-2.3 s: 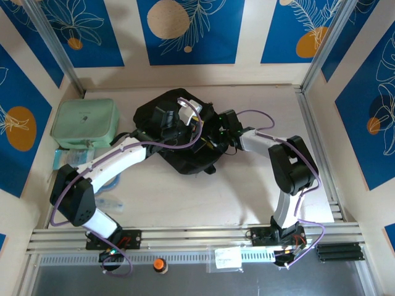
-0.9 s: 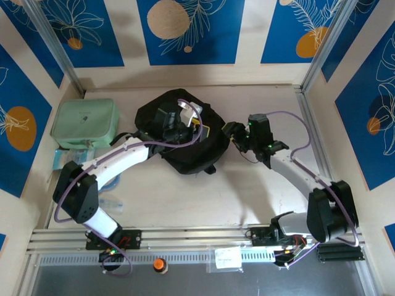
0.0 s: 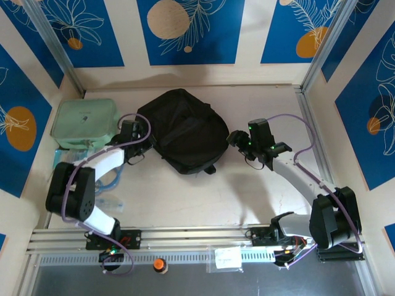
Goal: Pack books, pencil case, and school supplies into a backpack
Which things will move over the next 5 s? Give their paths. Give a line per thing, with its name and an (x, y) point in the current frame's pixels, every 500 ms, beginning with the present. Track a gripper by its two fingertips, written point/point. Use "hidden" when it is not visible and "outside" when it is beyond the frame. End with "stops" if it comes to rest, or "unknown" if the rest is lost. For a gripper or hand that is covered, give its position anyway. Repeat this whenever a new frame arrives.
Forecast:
black backpack: (183, 131) (183, 131) (185, 130) (188, 128) (192, 127) (197, 126) (200, 126) stops
left gripper: (154, 139)/(153, 144) (156, 136)/(154, 141) (157, 135)/(155, 139) (158, 130)/(157, 134) (162, 126)/(161, 130) (168, 126)/(167, 130) (173, 129)/(172, 133) stops
right gripper: (228, 139)/(232, 146) (227, 142)/(231, 148) (221, 148)/(226, 153) (221, 147)/(224, 151) (220, 138)/(226, 145) (212, 136)/(225, 148) (192, 145)/(207, 160) (187, 142)/(202, 157) (190, 146)/(201, 157) (192, 151)/(196, 156) (191, 148)/(194, 152)

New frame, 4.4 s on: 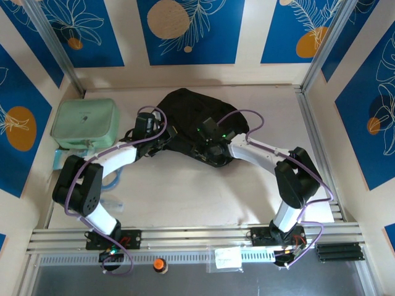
black backpack: (202, 126) (202, 126) (202, 126) (202, 126) (205, 125) (207, 124) (205, 123) (201, 123) (198, 123) (193, 122) (191, 121)
left gripper: (176, 129)/(175, 133) (176, 129)/(175, 133) (176, 129)/(175, 132) (176, 128)/(175, 132) (177, 127)/(176, 131) (179, 127)/(177, 130) (177, 125)/(175, 129) (173, 127)/(172, 130) (170, 126)/(169, 130) (166, 128)/(159, 140) (176, 136)/(167, 153)
right gripper: (192, 152)/(196, 156) (191, 149)/(194, 152) (191, 149)/(194, 153) (191, 151)/(193, 154) (203, 153)/(205, 157) (215, 155)/(216, 159) (213, 153)/(213, 157) (218, 153)/(218, 156) (216, 154)/(216, 157) (195, 143)/(196, 147) (181, 144)/(182, 149)

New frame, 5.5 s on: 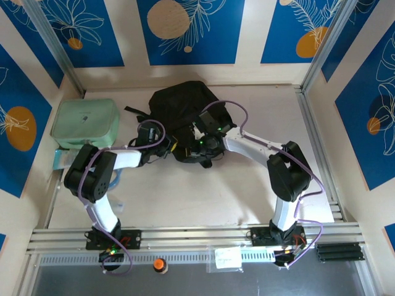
left gripper: (177, 141)/(171, 151) (176, 140)/(171, 149) (167, 134)/(162, 142) (156, 126)/(152, 133) (165, 137)/(154, 157) (171, 141)/(162, 157) (171, 144)/(165, 154) (170, 143)/(166, 151) (161, 134)/(157, 141) (158, 133)/(154, 140) (161, 139)/(156, 146)
right gripper: (186, 151)/(187, 156) (203, 152)/(203, 156) (195, 150)/(196, 155) (181, 147)/(181, 153) (172, 147)/(172, 152) (173, 152)/(174, 157) (196, 151)/(197, 156) (205, 156)/(206, 161) (184, 156)/(185, 162) (179, 155)/(181, 161) (192, 154)/(192, 160)

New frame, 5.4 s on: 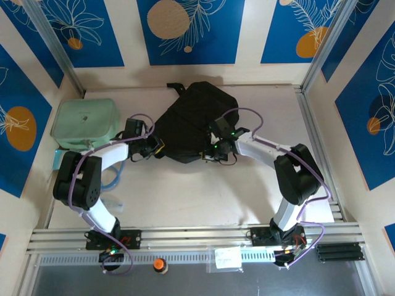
black backpack: (196, 122) (195, 126) (195, 129) (195, 138) (195, 138) (189, 145) (186, 149) stops
left gripper: (163, 143)/(158, 151) (168, 149)/(165, 156) (172, 155)/(172, 162) (178, 155)/(178, 162) (195, 146)/(195, 152) (187, 161)/(186, 167) (190, 157)/(189, 163) (200, 141)/(198, 148) (205, 139)/(203, 145) (206, 146)/(204, 152) (204, 138)/(201, 143)
right gripper: (201, 154)/(202, 158) (211, 151)/(211, 155) (220, 149)/(221, 152) (226, 145)/(228, 149) (223, 133)/(224, 138) (220, 146)/(221, 150) (218, 149)/(219, 153) (216, 143)/(218, 148) (215, 142)/(217, 147) (215, 144)/(218, 149) (215, 147)/(217, 151)

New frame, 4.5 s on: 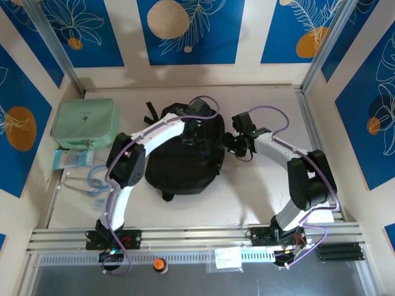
black backpack: (186, 149) (186, 149) (189, 147) (192, 145) stops
small clear plastic bottle: (109, 205) (109, 205) (109, 205) (109, 205) (109, 205) (110, 205) (111, 204) (119, 200) (125, 198) stops
left gripper: (206, 146)/(204, 152) (204, 138)/(201, 143) (192, 136)/(190, 141) (178, 134)/(176, 141) (163, 141)/(159, 149) (144, 179)/(127, 191) (135, 195)/(114, 208) (143, 188)/(124, 202) (141, 187)/(121, 203) (132, 191)/(117, 203) (129, 189)/(119, 199)
right gripper: (215, 144)/(218, 149) (215, 147)/(217, 151) (215, 141)/(216, 145) (215, 132)/(215, 137) (213, 126)/(214, 133) (205, 133)/(208, 140) stops

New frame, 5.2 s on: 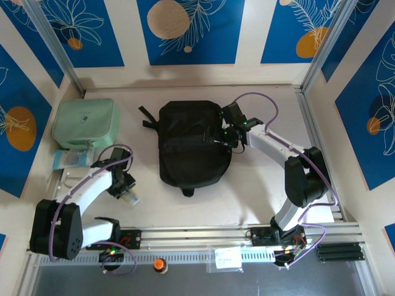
small clear plastic bottle: (127, 195) (148, 160) (161, 145) (164, 142) (183, 141) (219, 139) (223, 129) (224, 124) (221, 130) (212, 136) (209, 143)
left gripper: (128, 189)/(120, 197) (150, 154)/(140, 165) (164, 139)/(153, 151) (168, 135)/(156, 149) (169, 128)/(151, 147) (192, 147)/(176, 159) (212, 156)/(211, 162) (208, 146)/(207, 153) (203, 142)/(201, 147) (203, 144)/(201, 150) (203, 149)/(201, 154)
right gripper: (204, 134)/(207, 141) (173, 144)/(183, 150) (170, 149)/(177, 157) (168, 147)/(172, 155) (186, 146)/(188, 154) (217, 142)/(218, 151) (222, 133)/(223, 141) (224, 128)/(224, 137) (221, 134)/(222, 143) (215, 138)/(214, 146) (213, 143)/(211, 151)

